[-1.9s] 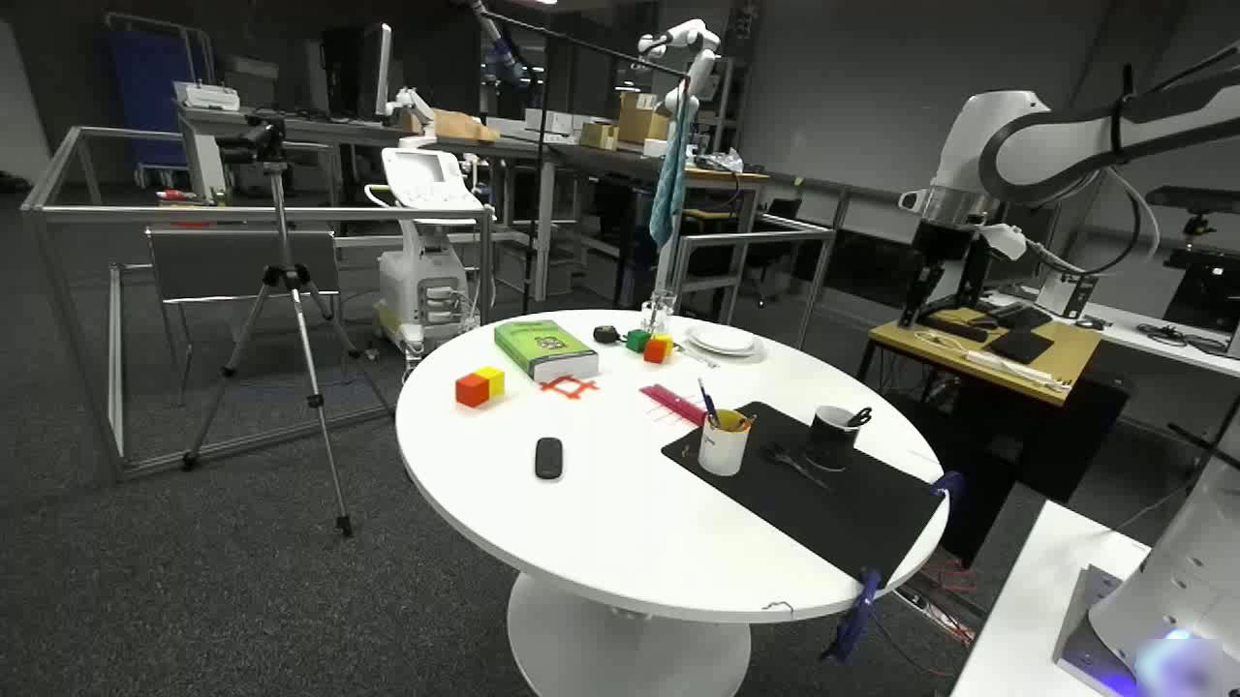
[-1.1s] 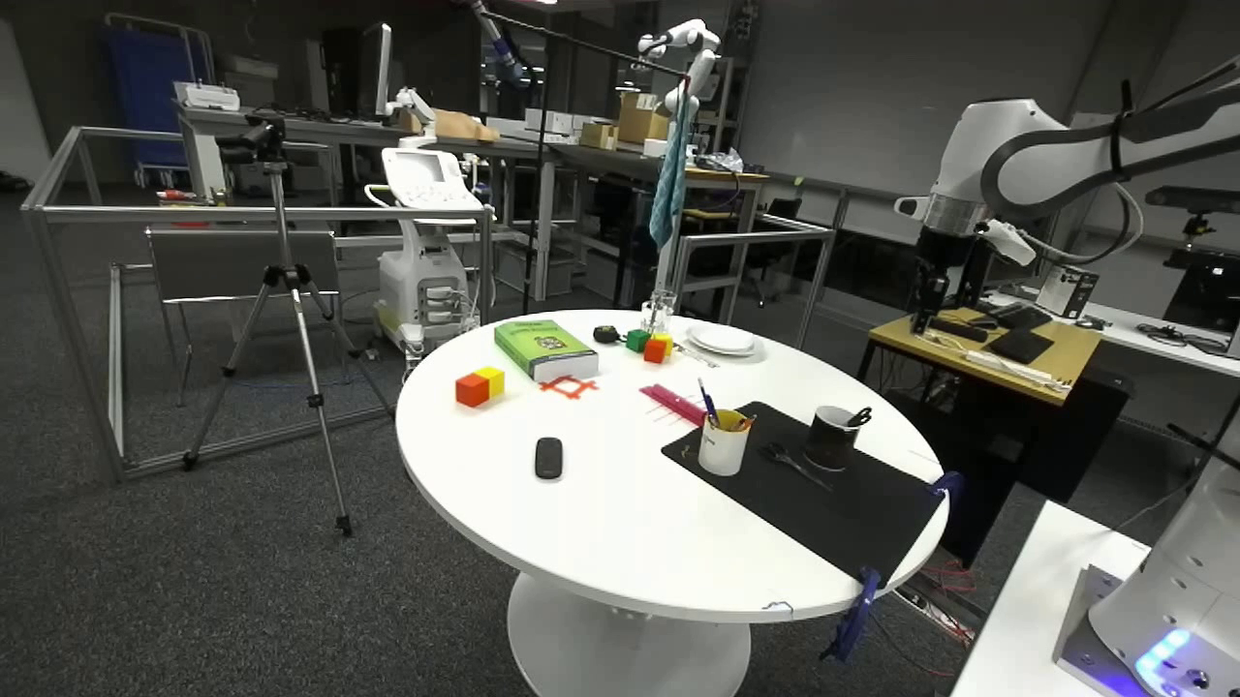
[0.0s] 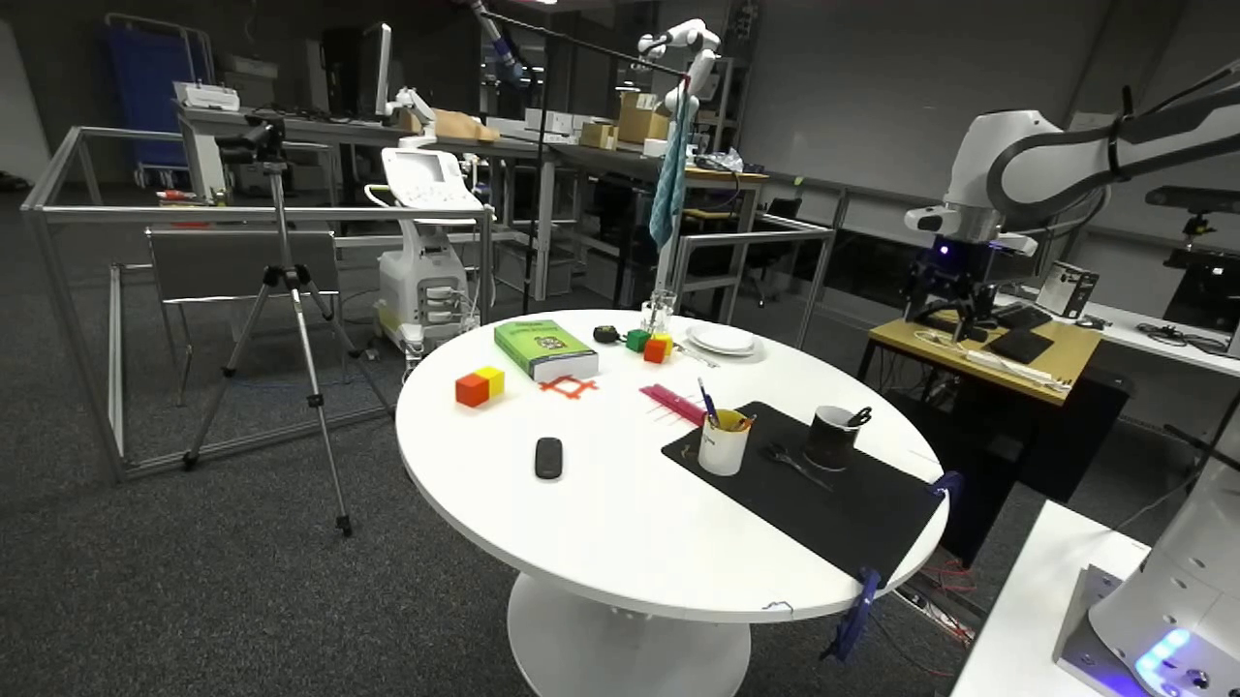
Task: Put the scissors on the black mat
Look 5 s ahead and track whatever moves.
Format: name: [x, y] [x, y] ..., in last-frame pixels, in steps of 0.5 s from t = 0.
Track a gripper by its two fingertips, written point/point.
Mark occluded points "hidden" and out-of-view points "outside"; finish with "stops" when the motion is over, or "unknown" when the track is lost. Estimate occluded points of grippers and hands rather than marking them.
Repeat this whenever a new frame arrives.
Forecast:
gripper: [909, 322]/[954, 341] [921, 323]/[975, 336] [921, 323]/[975, 336] [920, 330]/[977, 341] [909, 333]/[965, 345] [894, 338]/[946, 355] [902, 352]/[955, 367] [906, 356]/[960, 370] [881, 346]/[927, 368] [873, 346]/[917, 370] [873, 349]/[917, 372]

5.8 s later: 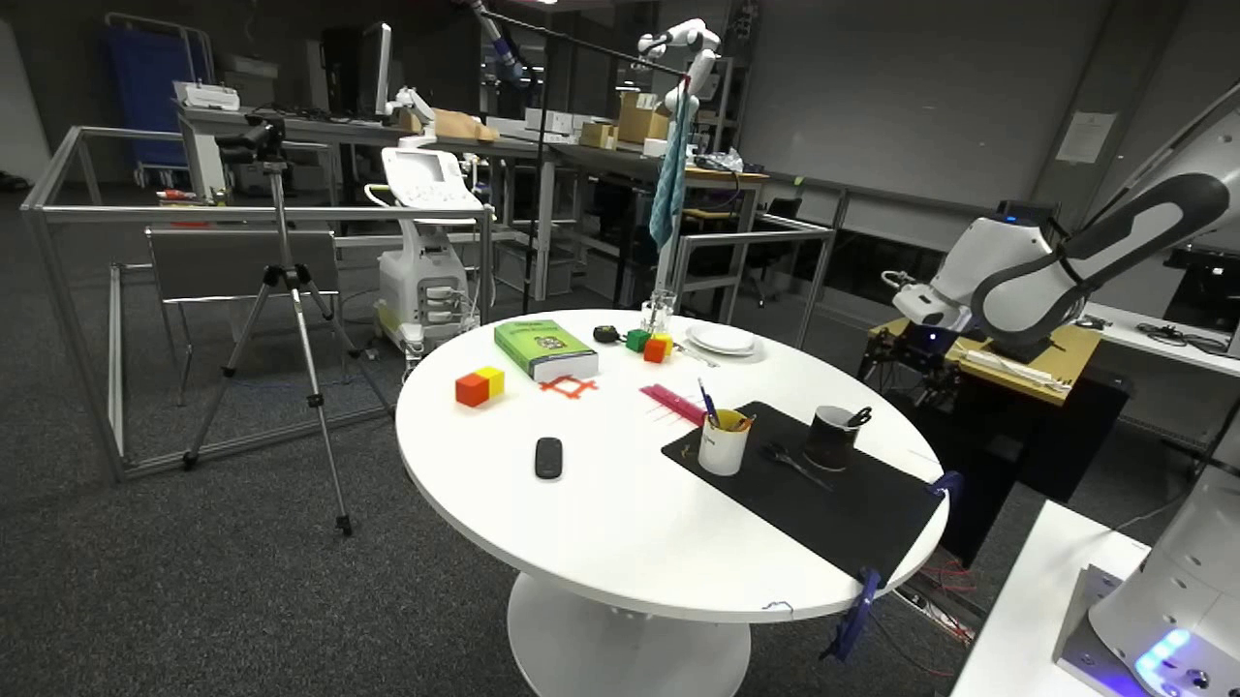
gripper: [867, 378]/[912, 400] [858, 393]/[902, 412] [848, 391]/[891, 411] [848, 391]/[891, 411] [847, 391]/[890, 411] [845, 395]/[889, 413] [841, 397]/[884, 415] [843, 406]/[874, 418] [850, 411]/[858, 414] [848, 405]/[853, 407] [845, 402]/[849, 404]

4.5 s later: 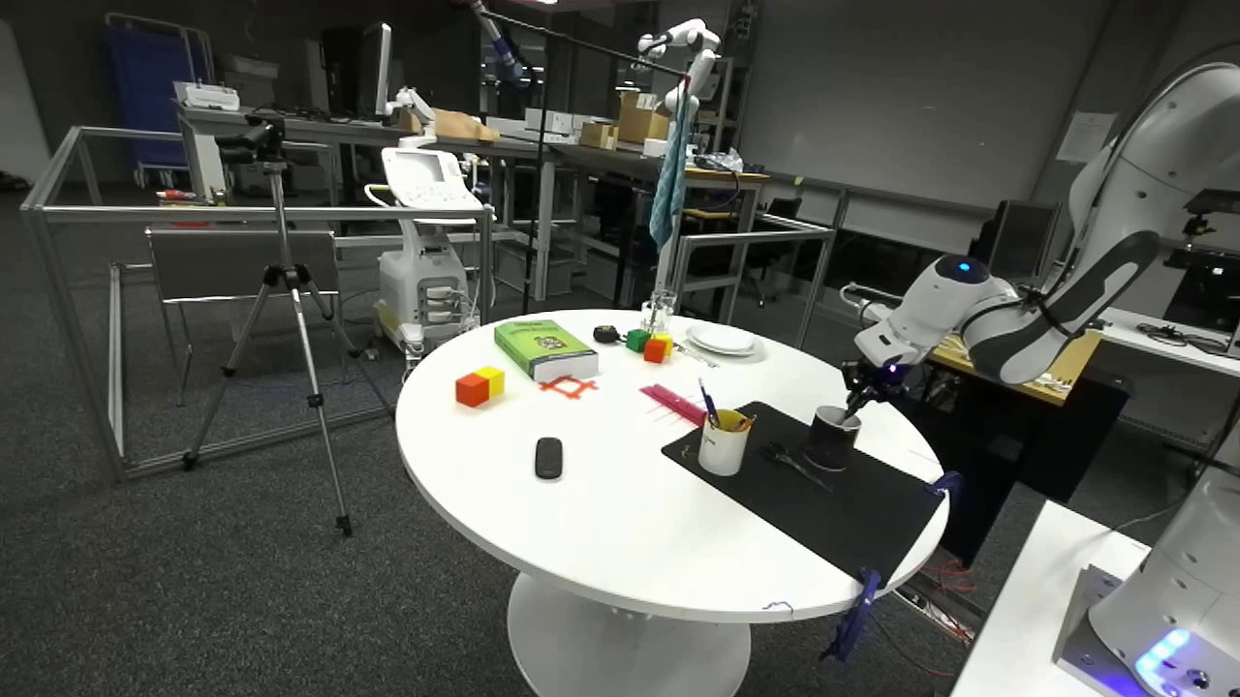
black-handled scissors: [839, 426] [837, 423] [835, 403] [840, 380] [854, 360] [864, 348] [864, 362] [859, 375] [848, 386] [836, 397] [831, 403]
gripper: [848, 404]/[853, 406] [845, 402]/[849, 403] [845, 381]/[849, 382] [849, 359]/[852, 362] [865, 337]/[869, 339] [878, 331]/[883, 334] [877, 339]/[881, 342] [866, 364]/[870, 367] [855, 374]/[859, 378] [846, 383]/[849, 386] [845, 391]/[848, 394]

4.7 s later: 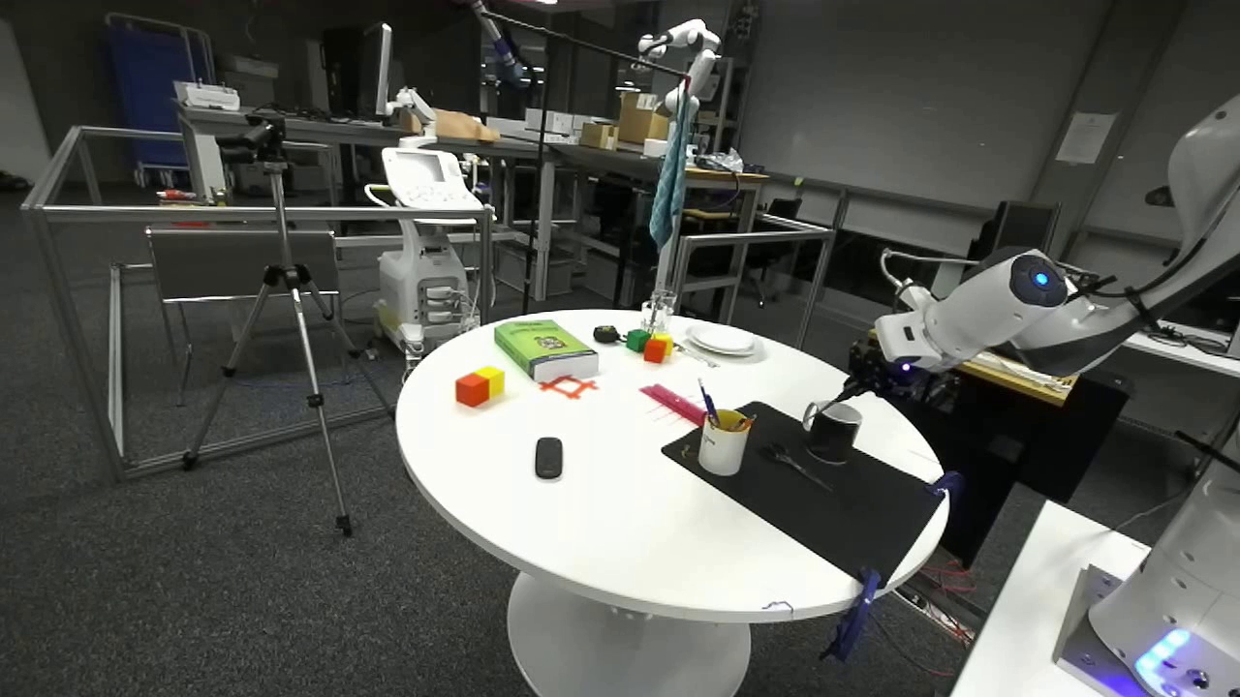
black-handled scissors: [831, 403] [830, 401] [826, 401] [821, 410] [814, 421] [811, 423] [810, 424] [807, 429] [804, 432] [801, 433] [792, 440]
gripper: [844, 389]/[848, 392] [844, 388]/[848, 392] [841, 385]/[844, 389] [838, 405]/[841, 408] [831, 411]/[834, 415] [830, 411]/[833, 414] [826, 411]/[829, 415] [825, 415]/[828, 419] [826, 427]/[828, 430] [820, 423]/[822, 427] [813, 432]/[816, 435]

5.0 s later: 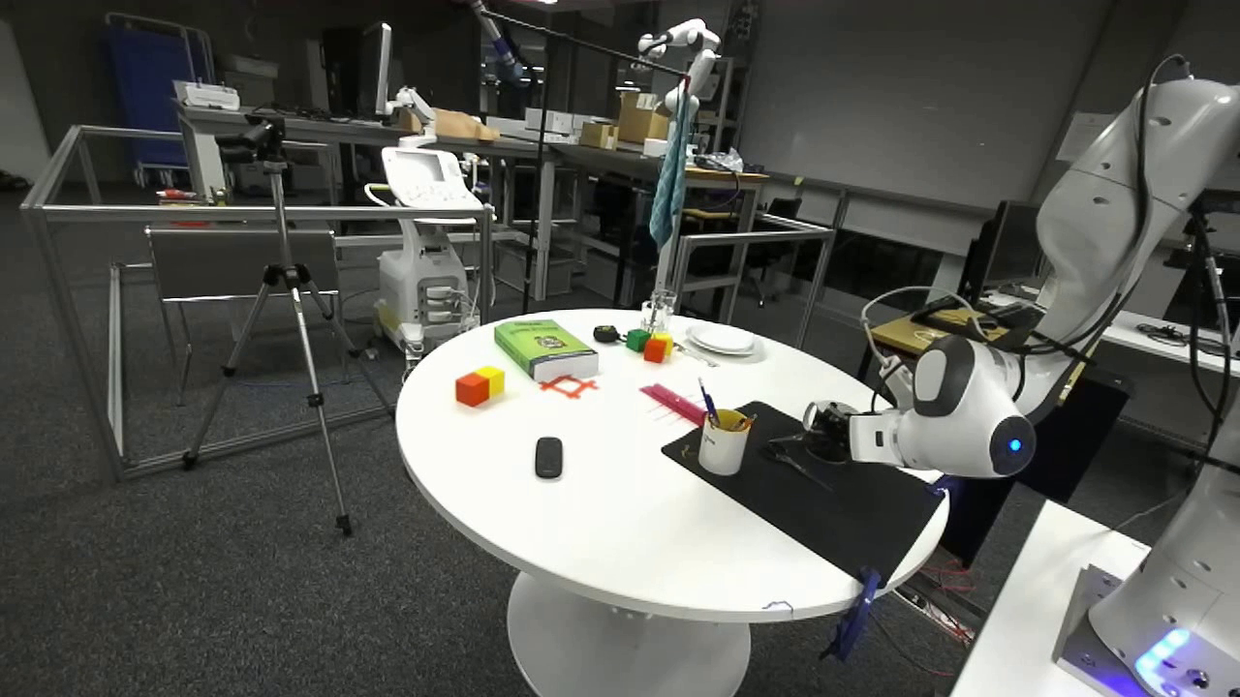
black-handled scissors: [792, 440] [788, 441] [783, 443] [779, 446] [772, 457] [765, 467] stops
gripper: [813, 432]/[816, 435] [807, 431]/[810, 434] [803, 433]/[805, 436] [802, 438]/[805, 441] [797, 435]/[812, 450] [793, 430]/[822, 459] [789, 434]/[821, 465] [792, 421]/[826, 454] [798, 406]/[832, 440] [802, 391]/[837, 426] [805, 376]/[839, 411]

